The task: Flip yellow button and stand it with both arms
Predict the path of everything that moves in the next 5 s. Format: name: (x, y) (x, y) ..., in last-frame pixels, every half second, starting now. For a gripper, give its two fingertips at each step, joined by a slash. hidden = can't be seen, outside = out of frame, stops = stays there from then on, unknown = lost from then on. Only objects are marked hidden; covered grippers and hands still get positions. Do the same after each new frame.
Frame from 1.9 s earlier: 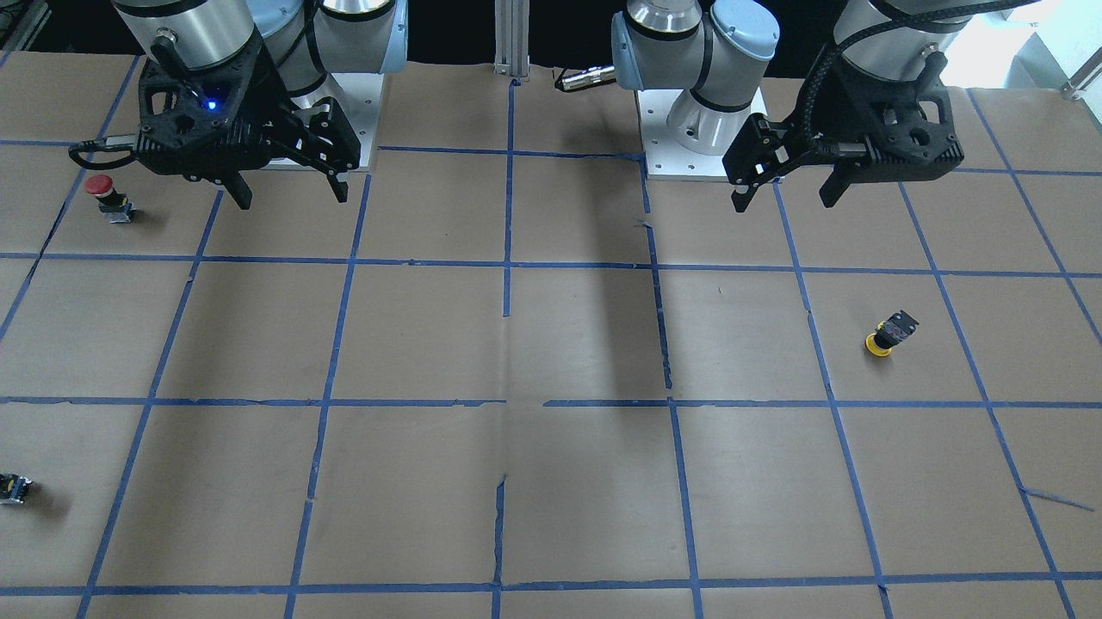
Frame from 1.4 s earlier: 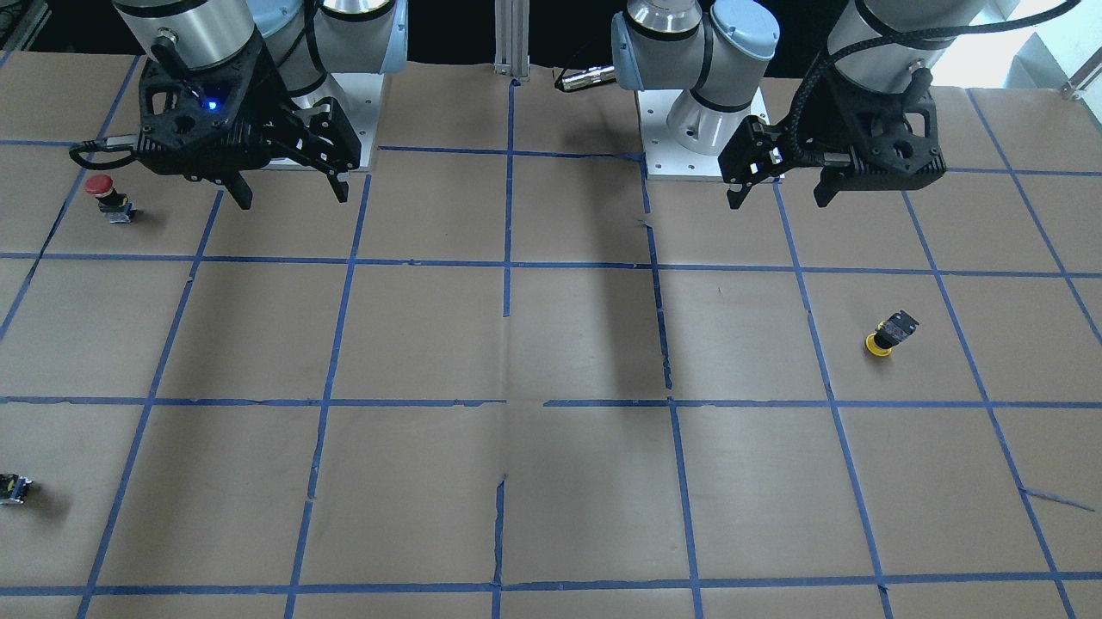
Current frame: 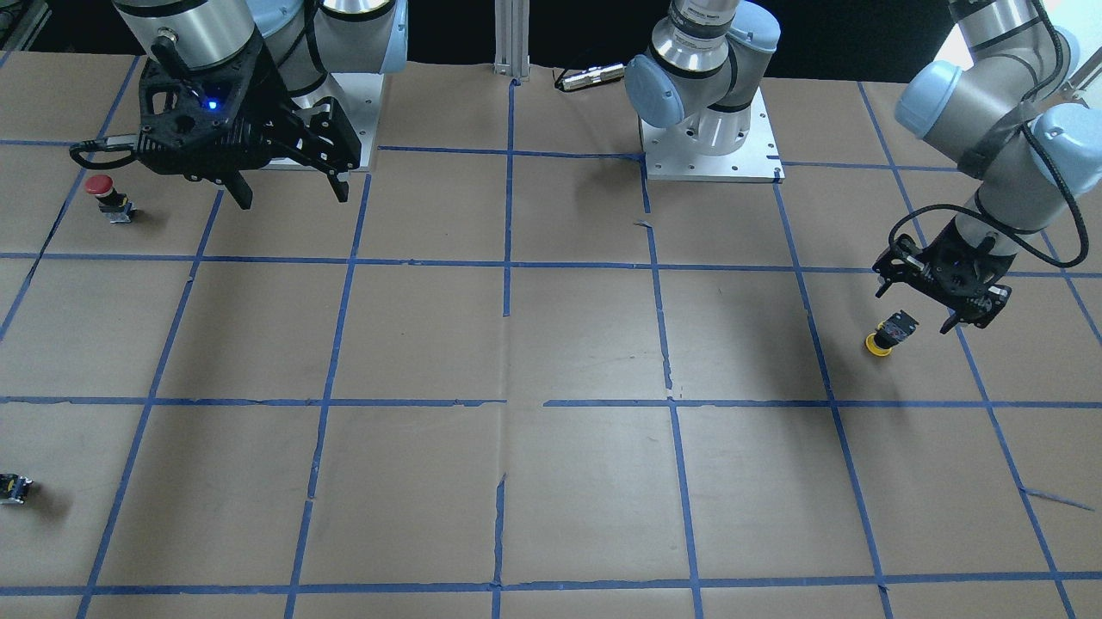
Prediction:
yellow button: (890, 334) (890, 334) (890, 334) (890, 334) (881, 336) (815, 307) (707, 253) (600, 198) (526, 136) (500, 106) (494, 98)
robot's left gripper: (940, 326)/(881, 294) (931, 335)/(877, 303) (924, 340)/(877, 312) (915, 341)/(879, 318) (908, 339)/(886, 324) (845, 333)/(825, 316) (730, 267)/(711, 247) (613, 203)/(598, 179) (543, 147)/(532, 118) (514, 114)/(507, 82) (510, 106)/(504, 74)
robot's right gripper: (340, 196)/(253, 201) (340, 196)/(253, 201) (339, 196)/(253, 201) (339, 196)/(253, 201) (339, 196)/(253, 201) (340, 195)/(253, 201) (339, 196)/(253, 201) (339, 196)/(253, 202) (341, 206)/(255, 211) (353, 231)/(276, 236) (351, 195)/(299, 201)

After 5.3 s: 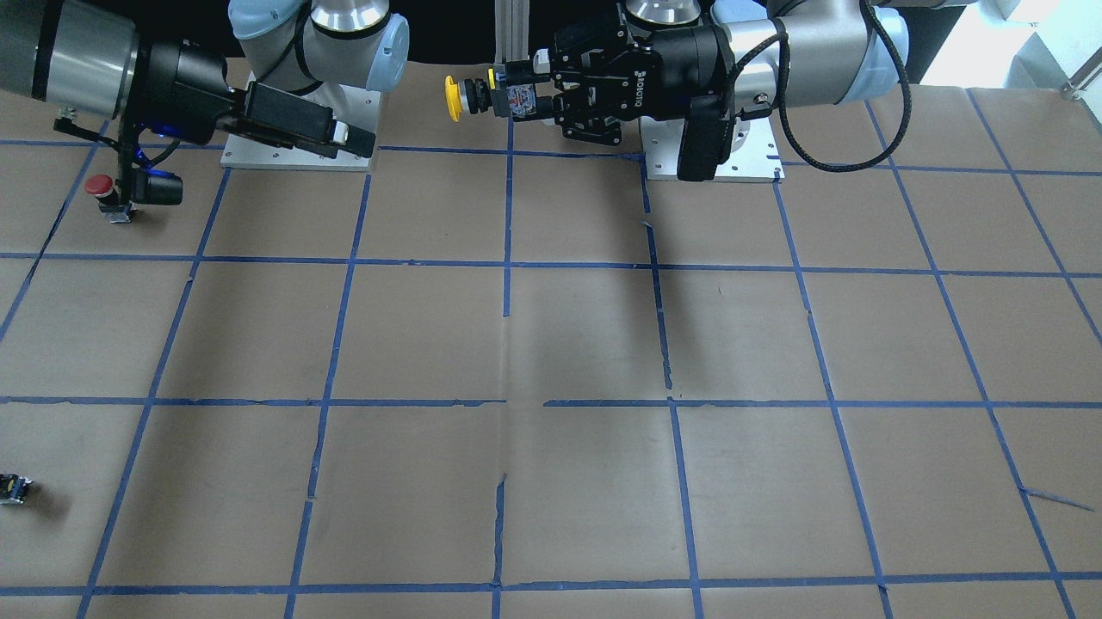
yellow button: (492, 96) (492, 94) (492, 91) (492, 89) (491, 88) (492, 86) (492, 84) (455, 99) (341, 147) (228, 195) (124, 243)
robot's left gripper: (510, 109)/(504, 78) (509, 107)/(504, 76) (509, 106)/(504, 75) (507, 102)/(504, 70) (507, 100)/(504, 67) (507, 99)/(504, 66) (507, 98)/(504, 64) (523, 115)/(518, 40) (548, 145)/(530, 77) (640, 212)/(588, 168) (744, 241)/(673, 221)
robot's right gripper: (372, 146)/(341, 147) (404, 95)/(395, 77) (436, 91)/(426, 72) (456, 93)/(442, 77) (464, 96)/(455, 79) (467, 96)/(462, 81) (470, 93)/(466, 83) (464, 93)/(460, 83) (356, 118)/(348, 109) (221, 202)/(203, 189) (100, 259)/(77, 241)

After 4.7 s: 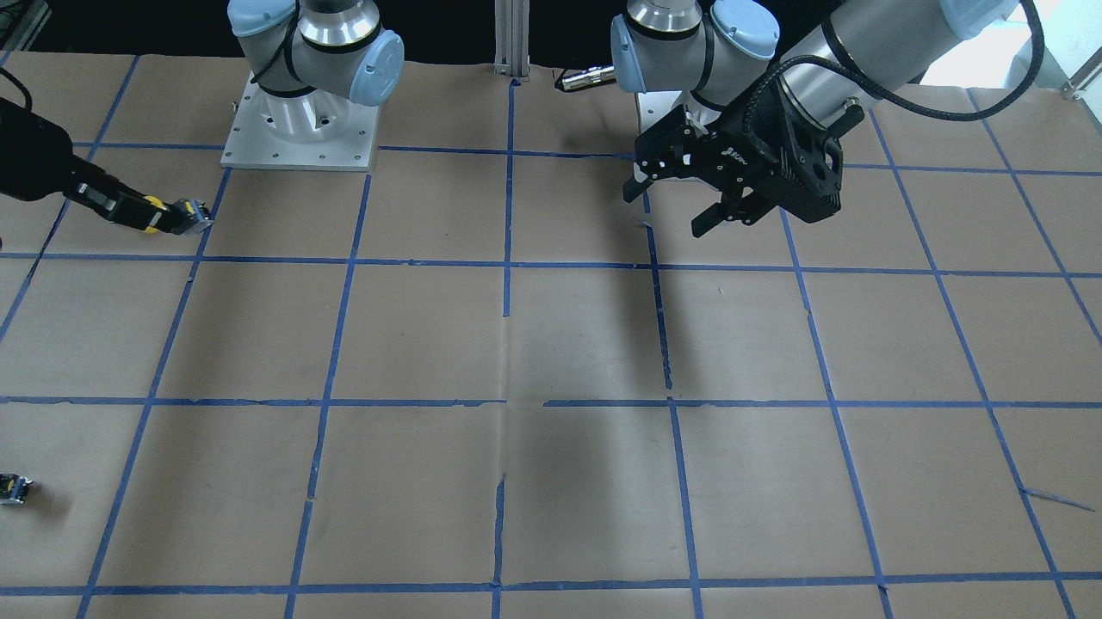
yellow button: (177, 217) (82, 264) (46, 288) (47, 297) (50, 306) (65, 309) stops
robot's left gripper: (692, 230)/(630, 199) (773, 245)/(697, 231) (785, 243)/(706, 237) (783, 235)/(705, 232) (783, 224)/(703, 220) (787, 224)/(706, 222) (775, 207)/(695, 202) (787, 202)/(706, 201) (810, 231)/(730, 238) (820, 212)/(739, 221) (838, 196)/(756, 207)
robot's right gripper: (173, 222)/(152, 207) (54, 284)/(34, 262) (28, 294)/(17, 267) (21, 312)/(19, 286) (30, 313)/(33, 289) (46, 313)/(51, 290) (58, 312)/(63, 290) (50, 318)/(55, 296) (54, 321)/(59, 299) (54, 319)/(61, 285) (30, 311)/(39, 267)

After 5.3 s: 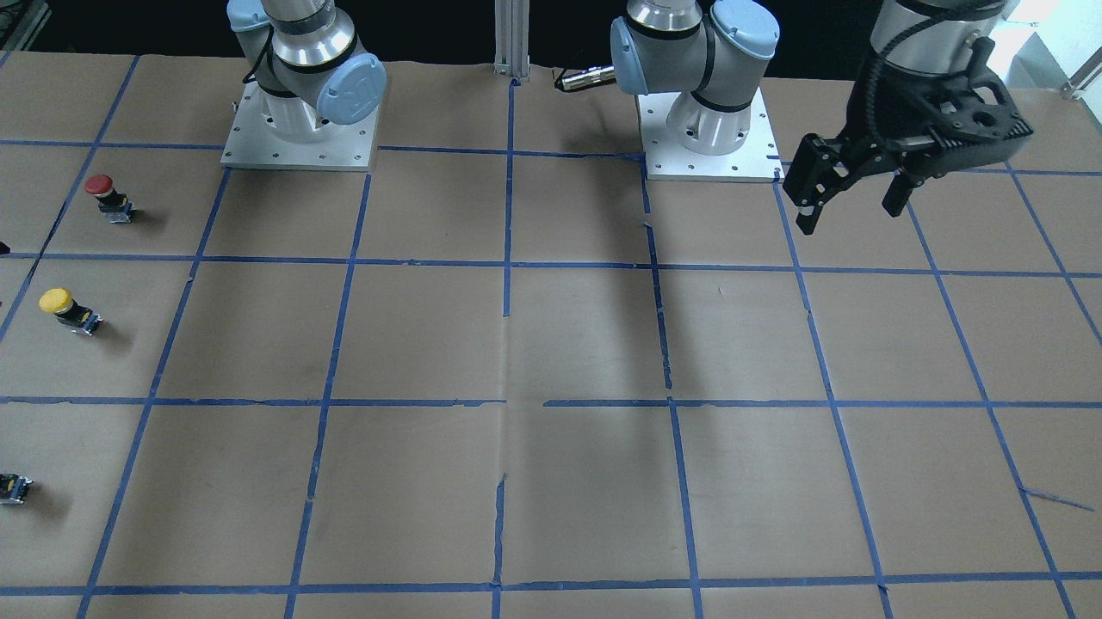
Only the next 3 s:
robot's left gripper: (884, 212)/(805, 228) (907, 237)/(832, 256) (872, 240)/(795, 253) (866, 206)/(786, 217) (820, 175)/(737, 177) (819, 183)/(735, 184) (827, 202)/(742, 202)
robot's right gripper: outside/(6, 253) outside (78, 246)/(47, 187) (245, 198)/(173, 162) (286, 173)/(195, 162) (294, 169)/(204, 162) (291, 165)/(201, 157)

